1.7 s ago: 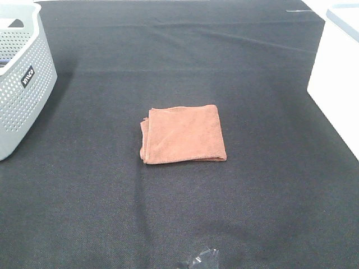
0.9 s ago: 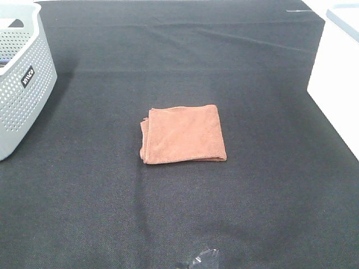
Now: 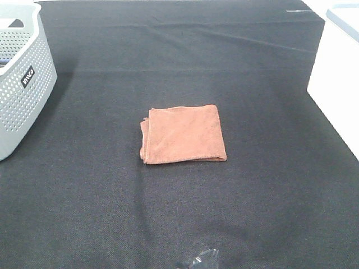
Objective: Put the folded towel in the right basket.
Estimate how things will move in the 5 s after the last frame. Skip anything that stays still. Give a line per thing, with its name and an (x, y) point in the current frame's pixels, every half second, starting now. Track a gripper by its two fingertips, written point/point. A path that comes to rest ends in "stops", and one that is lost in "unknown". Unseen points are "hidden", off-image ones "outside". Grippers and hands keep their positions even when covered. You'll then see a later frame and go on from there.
black robot gripper: outside outside outside outside outside outside outside (192, 94)/(233, 113) (197, 116)/(236, 133) (196, 116)/(233, 135) (177, 121)/(203, 134)

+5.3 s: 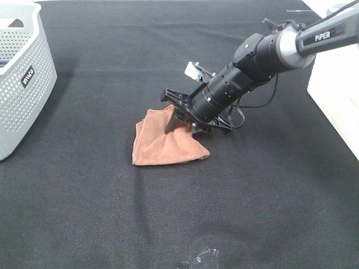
folded orange towel: (168, 138) (168, 133) (194, 32) (301, 10) hidden hidden hidden hidden hidden hidden hidden
black robot gripper: (167, 132)/(178, 136) (170, 128)/(176, 129) (194, 15)/(199, 17) outside outside outside outside outside outside outside outside

